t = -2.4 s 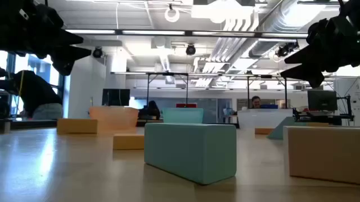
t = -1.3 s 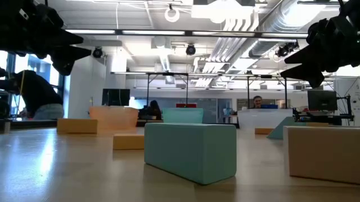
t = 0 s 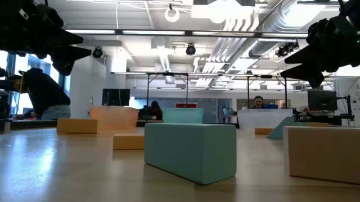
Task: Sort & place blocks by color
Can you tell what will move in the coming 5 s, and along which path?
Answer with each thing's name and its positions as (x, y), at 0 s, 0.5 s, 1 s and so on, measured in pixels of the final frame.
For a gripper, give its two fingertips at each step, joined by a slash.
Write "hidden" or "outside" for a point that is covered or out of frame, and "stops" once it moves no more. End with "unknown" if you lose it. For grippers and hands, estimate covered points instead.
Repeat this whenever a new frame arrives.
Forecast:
robot's right gripper: (284, 63)/(281, 75) (284, 63)/(281, 75) (284, 63)/(281, 75) (284, 62)/(280, 74) (279, 20)/(276, 36) outside/(282, 7) outside/(257, 1) outside (202, 23)/(205, 31) (192, 71)/(192, 76) (195, 112)/(192, 113)

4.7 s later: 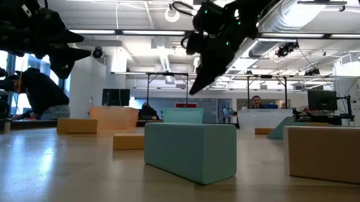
beige rectangular block: hidden hidden hidden hidden (195, 112) (199, 57) (231, 41) (255, 59) (261, 89) (263, 108) (263, 116)
robot's left gripper: (90, 54)/(84, 41) (90, 54)/(84, 41) (90, 54)/(84, 41) (90, 54)/(84, 41) (90, 54)/(84, 41) (92, 55)/(86, 43) (94, 56)/(91, 44) stops
robot's right gripper: (193, 93)/(191, 96) (195, 121)/(192, 121) (197, 135)/(194, 134) (197, 134)/(197, 135) (195, 110)/(196, 112) (197, 55)/(200, 58) (227, 39)/(230, 39) (254, 65)/(259, 64) (255, 96)/(260, 95) (261, 116)/(265, 115) (259, 119)/(267, 117)

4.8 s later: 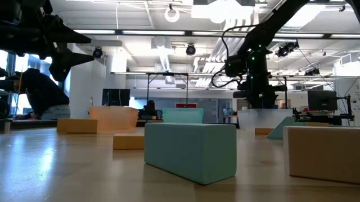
beige rectangular block: (263, 113) (263, 121) hidden hidden hidden hidden hidden hidden hidden hidden hidden
orange rectangular block: (82, 126) (82, 126) (82, 126) (82, 126) (82, 126) (82, 126) (82, 126) (96, 113) (111, 100) (116, 93) (112, 98)
robot's left gripper: (95, 58)/(92, 43) (93, 57)/(89, 40) (92, 47)/(88, 33) (98, 65)/(94, 59) (98, 91)/(94, 88) (92, 112)/(88, 112) (87, 125)/(84, 127) (90, 125)/(88, 126) (120, 100)/(120, 100) (116, 92)/(118, 92) (111, 97)/(114, 97)
robot's right gripper: (260, 119)/(267, 117) (259, 116)/(267, 114) (253, 89)/(262, 89) (246, 74)/(255, 76) (245, 74)/(254, 75) (245, 74)/(253, 75) (245, 74)/(253, 75) (242, 72)/(251, 75) (237, 65)/(246, 70) (239, 54)/(248, 62) (243, 46)/(254, 56)

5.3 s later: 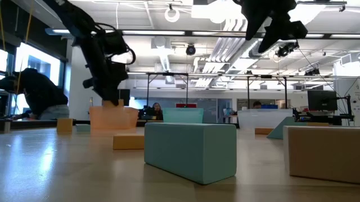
orange rectangular block: (113, 104) (114, 105) (115, 107) (114, 119) hidden hidden hidden hidden hidden hidden hidden
teal triangular block: (283, 129) (283, 129) (283, 129) (283, 129) (283, 129) (283, 129) (283, 129) (283, 129) (283, 129) (279, 126) (256, 110)
robot's left gripper: (112, 105)/(115, 105) (114, 107)/(118, 107) (114, 107)/(119, 107) (114, 106)/(120, 105) (124, 77)/(130, 71) (127, 47)/(130, 36) (128, 42)/(130, 30) stops
robot's right gripper: (249, 41)/(260, 52) (286, 33)/(294, 46) (313, 40)/(324, 52) (300, 46)/(310, 56) (288, 51)/(298, 60) (279, 60)/(288, 67) (277, 77)/(288, 82) (286, 112)/(296, 111) (282, 131)/(292, 127) (286, 134)/(292, 131) (271, 120)/(275, 120)

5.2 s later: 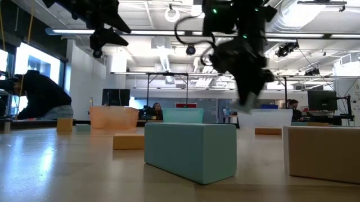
teal triangular block: (246, 104) (216, 87) (186, 71) (181, 82) (184, 100) (186, 114) (184, 116) (180, 121) stops
robot's left gripper: (128, 45)/(131, 34) (126, 49)/(131, 41) (126, 49)/(131, 41) (126, 49)/(131, 41) (126, 49)/(131, 41) (126, 50)/(130, 42) (123, 52)/(128, 45) (116, 59)/(120, 53) (92, 76)/(101, 69) (71, 96)/(79, 95) (65, 111)/(70, 111)
robot's right gripper: (239, 104)/(244, 106) (191, 74)/(195, 79) (177, 67)/(181, 69) (176, 95)/(179, 96) (180, 114)/(184, 114) (181, 114)/(185, 115) (180, 114)/(185, 115) (179, 105)/(185, 106) (180, 75)/(185, 76) (192, 68)/(197, 69) (195, 70)/(200, 71)

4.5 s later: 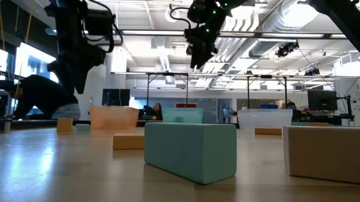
small orange cube: (65, 125) (65, 125) (65, 125) (65, 125) (75, 113) (100, 95) (118, 88) (116, 103) (116, 110) (116, 119) hidden
robot's left gripper: (71, 96)/(79, 95) (65, 111)/(70, 111) (62, 121)/(66, 122) (63, 123)/(65, 124) (70, 115)/(71, 114) (104, 91)/(107, 88) (114, 88)/(118, 87) (113, 106)/(116, 106) (114, 107)/(117, 107) (114, 106)/(118, 107) (121, 94)/(125, 94)
robot's right gripper: (192, 68)/(197, 69) (195, 70)/(200, 71) (195, 70)/(200, 71) (196, 71)/(201, 72) (196, 70)/(201, 71) (196, 64)/(202, 66) (199, 60)/(205, 62) (214, 63)/(222, 62) (252, 84)/(260, 78) (301, 82)/(312, 75) (339, 44)/outside

